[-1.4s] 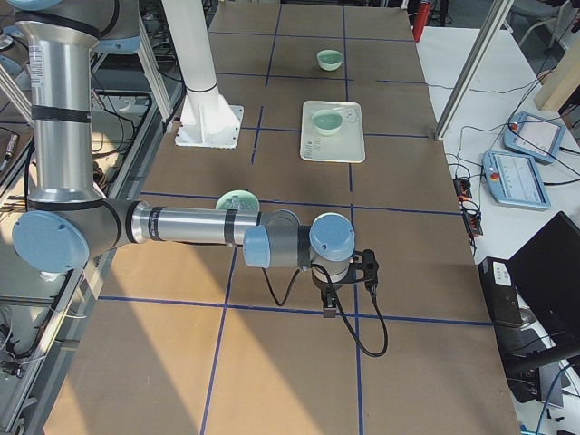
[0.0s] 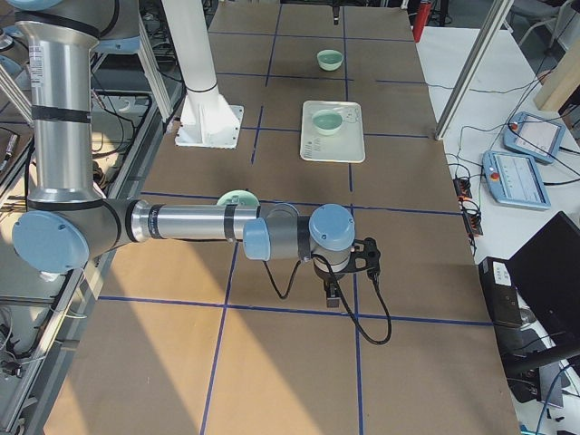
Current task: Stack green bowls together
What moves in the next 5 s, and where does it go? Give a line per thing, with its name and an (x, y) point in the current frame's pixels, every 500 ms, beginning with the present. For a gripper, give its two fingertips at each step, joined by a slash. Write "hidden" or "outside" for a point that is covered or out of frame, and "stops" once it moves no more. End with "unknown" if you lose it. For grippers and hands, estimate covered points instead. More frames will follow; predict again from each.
green bowl: (330, 60) (330, 60) (330, 60) (330, 59) (335, 54) (339, 49) (344, 50) (351, 55) (348, 62) (344, 70) (340, 80)
robot's left gripper: (335, 19)/(335, 26) (331, 36)/(333, 44) (327, 48)/(328, 56) (325, 54)/(326, 60) (324, 54)/(324, 55) (330, 44)/(330, 45) (342, 47)/(342, 47) (342, 52)/(343, 53) (341, 54)/(341, 54) (336, 64)/(336, 64) (330, 77)/(330, 77)
robot's right gripper: (329, 266)/(331, 299) (329, 266)/(332, 299) (329, 265)/(332, 298) (329, 264)/(332, 297) (332, 256)/(337, 288) (332, 242)/(339, 272) (333, 231)/(334, 258) (334, 234)/(333, 260) (331, 239)/(331, 263) (332, 239)/(332, 256) (333, 242)/(333, 243)

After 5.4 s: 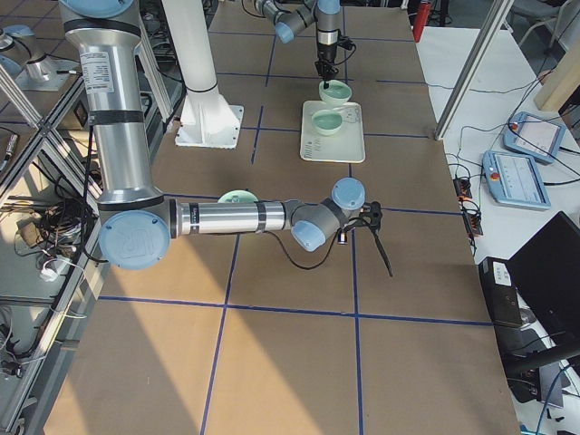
green bowl: (335, 92) (331, 105) (329, 113) (327, 117) (327, 118) (327, 118) (327, 118) (327, 118) (327, 118) (327, 118) hidden
green bowl: hidden hidden hidden hidden (361, 145) (352, 122) (345, 115) (338, 111) (331, 107) (329, 113) hidden
robot's left gripper: (325, 90)/(325, 90) (321, 105)/(322, 105) (320, 105)/(323, 107) (321, 86)/(330, 93) (337, 60)/(345, 68) (347, 41)/(352, 50) (354, 23)/(356, 33) (355, 16)/(356, 27) (354, 17)/(356, 27) (354, 17)/(356, 27) (354, 12)/(355, 23)
robot's right gripper: (341, 232)/(341, 233) (347, 224)/(346, 225) (350, 217)/(350, 219) (360, 192)/(360, 194) (359, 161)/(359, 162) (349, 135)/(349, 136) (335, 123)/(335, 124) (331, 120)/(331, 121) (331, 119)/(331, 120) (331, 112)/(332, 125) (337, 122)/(339, 139)

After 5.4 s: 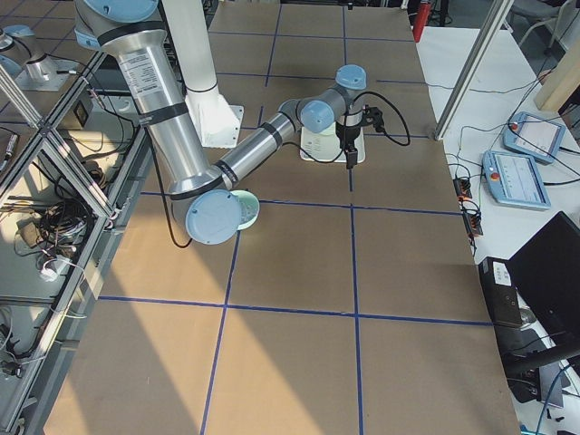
robot's left gripper: (351, 1)/(350, 11) outside/(341, 1) outside/(335, 0) outside/(327, 1) outside outside outside stops
robot's right gripper: (343, 149)/(349, 168) (340, 195)/(349, 218) (320, 243)/(327, 271) (318, 266)/(325, 297) (325, 265)/(328, 297) stops

